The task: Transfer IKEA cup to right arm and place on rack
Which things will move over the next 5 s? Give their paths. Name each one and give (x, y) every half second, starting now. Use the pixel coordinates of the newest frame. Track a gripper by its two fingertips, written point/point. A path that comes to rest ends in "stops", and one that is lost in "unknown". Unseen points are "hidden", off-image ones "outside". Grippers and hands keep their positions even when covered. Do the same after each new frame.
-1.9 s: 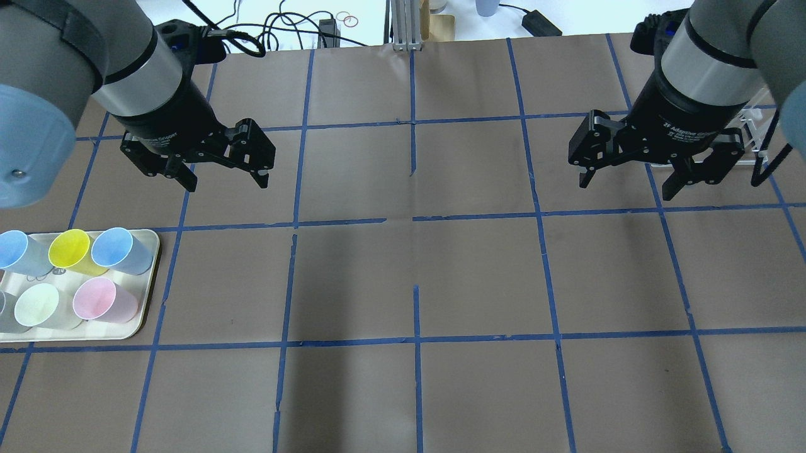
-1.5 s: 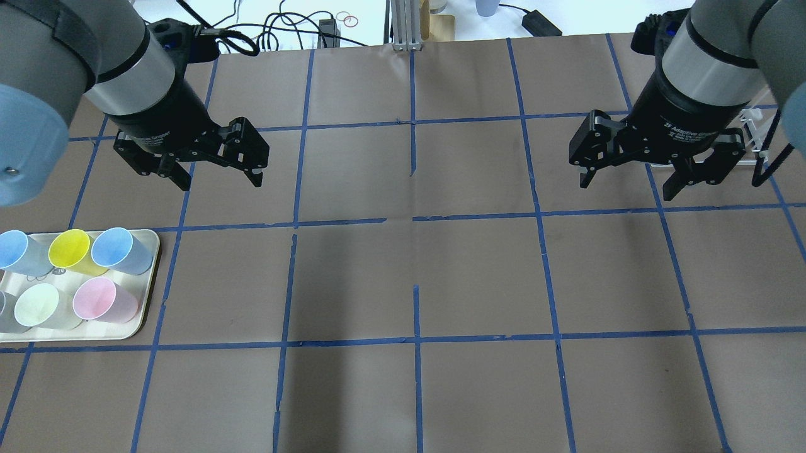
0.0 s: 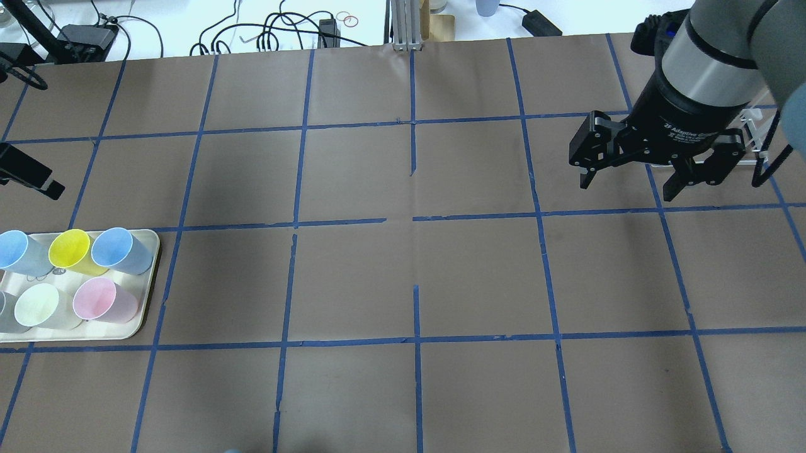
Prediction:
light blue cup: (23, 254) (23, 254) (23, 254) (23, 254) (23, 254) (23, 254) (19, 255) (11, 246) (11, 207) (19, 164) (86, 117)
robot's left gripper: (10, 180)/(57, 193) outside/(9, 207) outside outside/(1, 244) outside/(4, 258) outside/(6, 259) (0, 254)/(2, 255) outside outside (10, 164)/(10, 164) (84, 129)/(84, 128)
robot's right gripper: (588, 182)/(664, 193) (588, 182)/(664, 193) (587, 182)/(663, 193) (588, 182)/(663, 193) (588, 182)/(664, 193) (588, 178)/(663, 189) (587, 179)/(662, 189) (585, 178)/(660, 188) (546, 173)/(616, 184) (485, 142)/(542, 169) (469, 80)/(507, 133)

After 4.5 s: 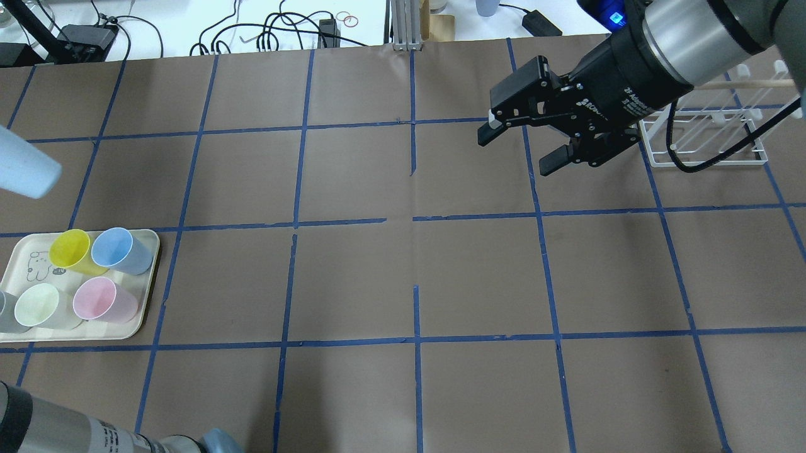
light blue cup: (20, 162) (92, 115) (183, 88) (263, 77) (344, 66) (384, 63) (386, 65) (387, 66) (391, 66) (395, 65) (436, 43)
robot's left gripper: (15, 161)/(15, 161) (89, 128)/(89, 127) (195, 97)/(195, 95) (282, 76)/(282, 74) (361, 88)/(361, 85) (383, 90)/(383, 87) (384, 91)/(384, 89) (386, 92)/(385, 89) (393, 96)/(393, 93) (394, 99)/(394, 94) (384, 120)/(379, 60)
robot's right gripper: (482, 140)/(539, 167) (469, 76)/(505, 131) (461, 74)/(480, 139) (456, 61)/(464, 133) (444, 47)/(449, 124) (441, 30)/(441, 113) (433, 26)/(432, 110) (422, 19)/(420, 105) (412, 27)/(412, 102) (408, 32)/(408, 93) (429, 12)/(427, 75)

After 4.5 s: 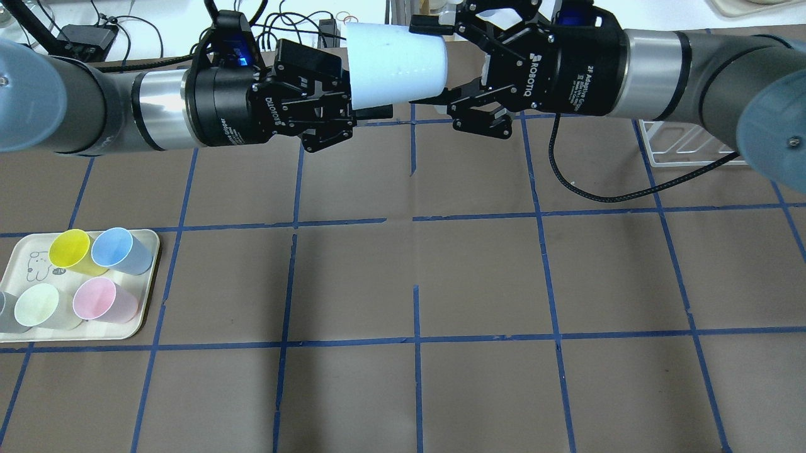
light blue cup: (395, 65) (438, 41) (482, 24) (542, 96) (612, 147) (692, 165) (726, 150) (732, 121) stops
robot's left gripper: (394, 100)/(394, 93) (383, 121)/(377, 58) (379, 118)/(375, 46) (339, 165)/(363, 124) (275, 168)/(322, 150) (205, 167)/(264, 159) (178, 164)/(241, 159) (182, 156)/(245, 150) stops
robot's right gripper: (409, 32)/(409, 93) (432, 10)/(430, 72) outside/(482, 48) (540, 49)/(546, 97) (602, 114)/(628, 143) (684, 145)/(728, 156) (721, 122)/(767, 122) (724, 103)/(767, 98) (725, 96)/(767, 90) stops

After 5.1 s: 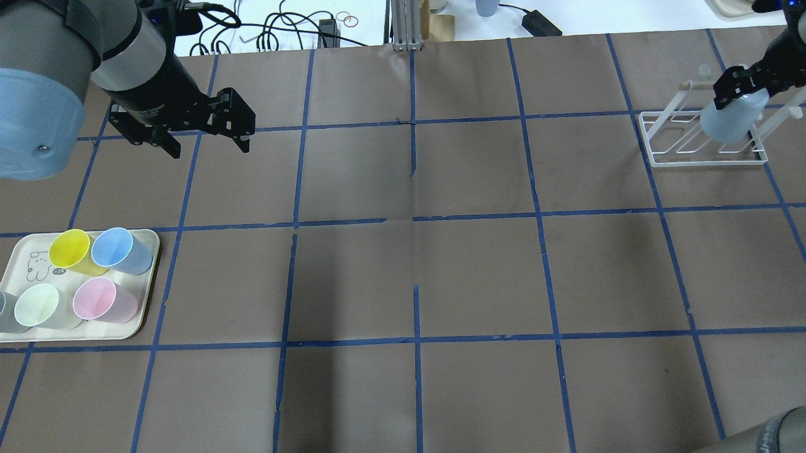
light blue cup: (733, 116) (726, 121) (720, 126) (715, 129) (713, 132) stops
robot's right gripper: (727, 98)/(766, 92) (720, 105)/(757, 99) (714, 108)/(751, 103) (709, 113)/(745, 109) (706, 117)/(742, 113) (703, 115)/(746, 109) (709, 111)/(763, 104) (725, 114)/(789, 110) (661, 127)/(731, 125) (604, 147)/(673, 142) (582, 162)/(650, 157)

